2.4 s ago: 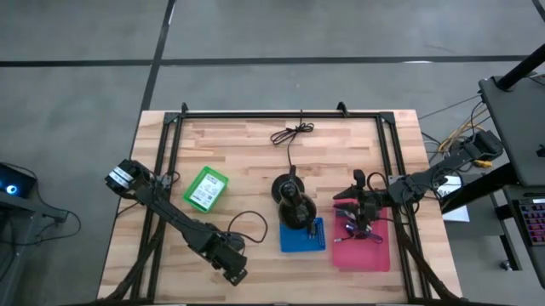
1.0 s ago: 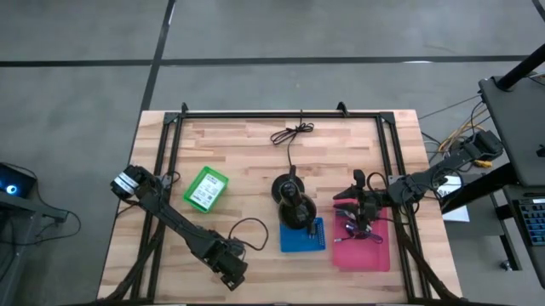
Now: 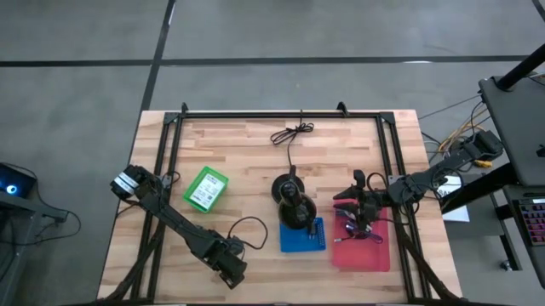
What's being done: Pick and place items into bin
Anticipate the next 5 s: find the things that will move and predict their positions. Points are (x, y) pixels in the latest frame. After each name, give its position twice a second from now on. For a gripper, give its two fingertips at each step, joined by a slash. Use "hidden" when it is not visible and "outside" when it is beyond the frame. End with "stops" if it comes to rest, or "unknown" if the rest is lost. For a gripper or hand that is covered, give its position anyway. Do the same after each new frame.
white USB charger: hidden hidden hidden (270, 258) (283, 245) (288, 239) (291, 237) (293, 236) stops
robot's left gripper: (224, 267)/(229, 273) (226, 268)/(230, 274) (238, 266)/(241, 273) (273, 255)/(275, 263) (285, 239)/(287, 247) (290, 232)/(292, 240) (294, 233)/(296, 241) (294, 230)/(296, 238) (294, 228)/(296, 236) stops

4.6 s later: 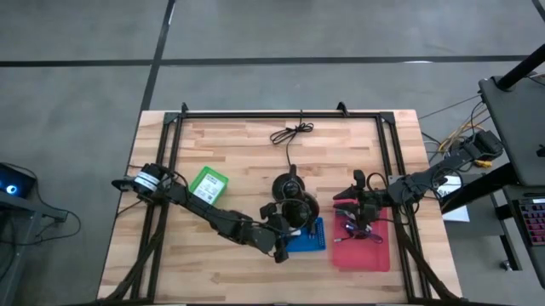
robot's left gripper: (294, 225)/(297, 233) (294, 224)/(297, 234) (295, 227)/(297, 237) (288, 221)/(288, 228) (282, 192)/(282, 196) (237, 172)/(238, 172) (214, 177)/(214, 177) stops
robot's right gripper: (332, 205)/(332, 199) (332, 205)/(332, 199) (332, 205)/(332, 199) (332, 205)/(332, 199) (332, 205)/(332, 199) (332, 205)/(332, 199) (333, 205)/(332, 199) (334, 202)/(335, 195) (336, 194)/(336, 187) (333, 195)/(332, 188) (331, 197)/(330, 196)

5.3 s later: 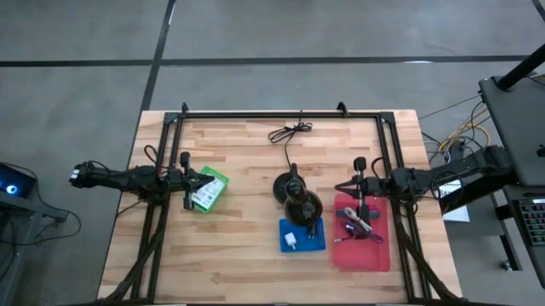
robot's left gripper: (214, 179)/(214, 179) (213, 178)/(213, 178) (214, 185)/(214, 185) (214, 186)/(214, 186) (214, 186)/(214, 186) (214, 191)/(214, 191) stops
robot's right gripper: (333, 188)/(333, 188) (335, 169)/(335, 169) (338, 178)/(338, 178) (340, 178)/(340, 178) (343, 179)/(343, 179) (344, 179)/(344, 179) (344, 175)/(344, 175) stops

